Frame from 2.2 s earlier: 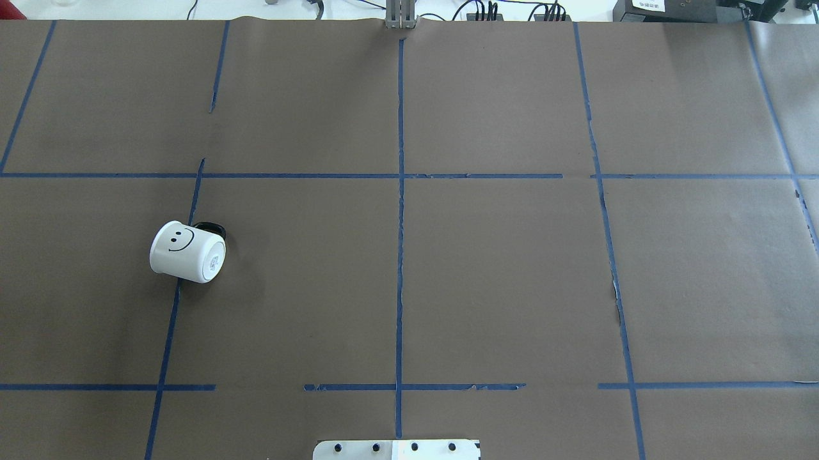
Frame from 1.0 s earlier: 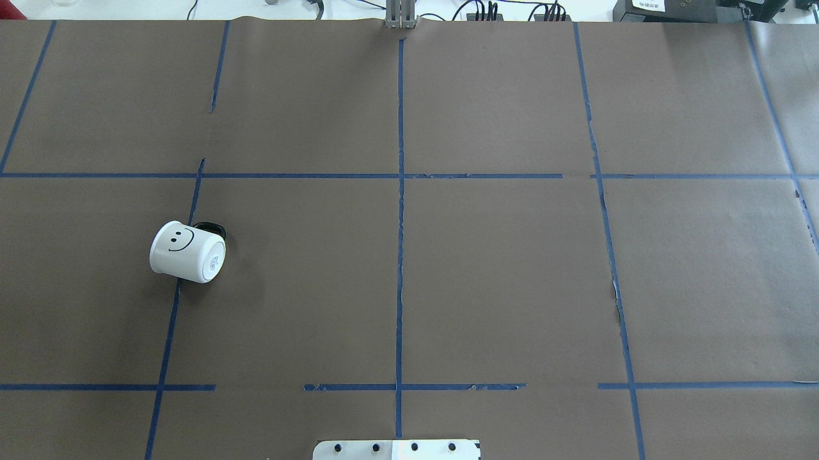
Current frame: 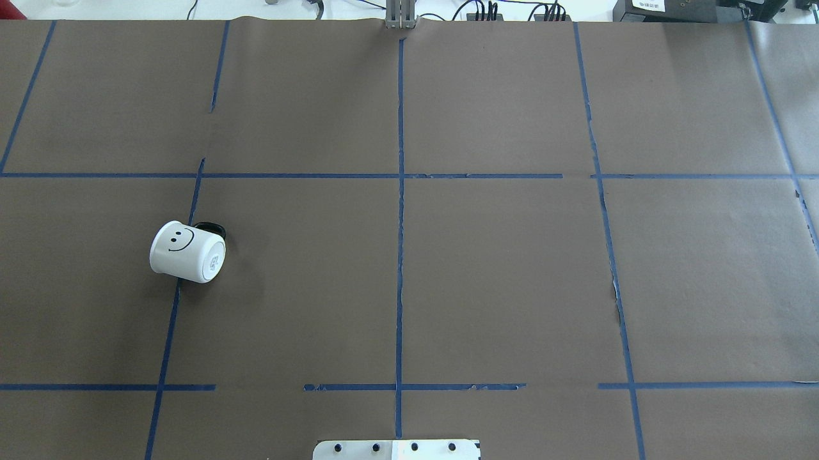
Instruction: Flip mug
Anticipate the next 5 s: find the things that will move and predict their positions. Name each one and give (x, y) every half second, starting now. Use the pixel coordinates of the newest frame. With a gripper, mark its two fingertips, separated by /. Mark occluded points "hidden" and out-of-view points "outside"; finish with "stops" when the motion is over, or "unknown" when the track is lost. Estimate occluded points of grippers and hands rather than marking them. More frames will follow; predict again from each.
black robot gripper: outside outside outside outside (41, 152)/(5, 165) (67, 158)/(40, 176) (108, 184)/(94, 207) (140, 207)/(130, 232) (159, 224)/(152, 247) (166, 236)/(160, 252) (173, 248)/(167, 257)

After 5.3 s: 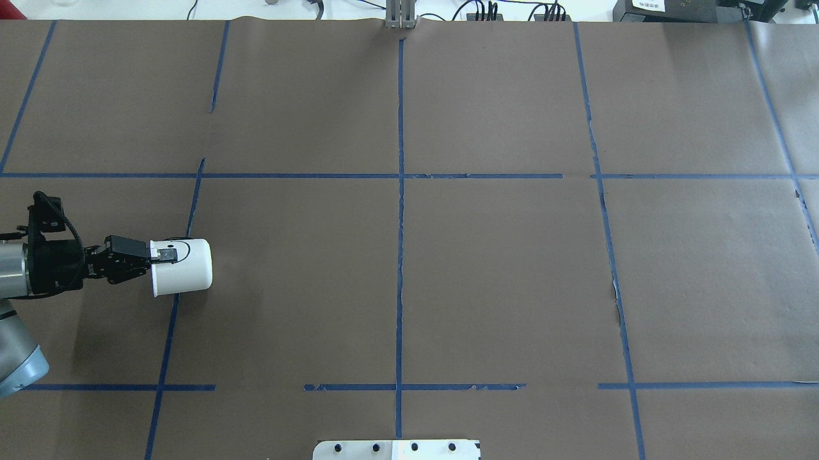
white smiley mug: (182, 266) (196, 261) (272, 222) (324, 218) (366, 227) (397, 233) stops
black robot gripper: (177, 254)/(171, 259) (189, 246)/(184, 251) (275, 201)/(270, 208) (332, 198)/(328, 204) (378, 209)/(375, 214) (414, 215)/(411, 222) (423, 213)/(417, 224) (431, 211)/(424, 226) (372, 180)/(361, 191) (293, 140)/(279, 146) outside

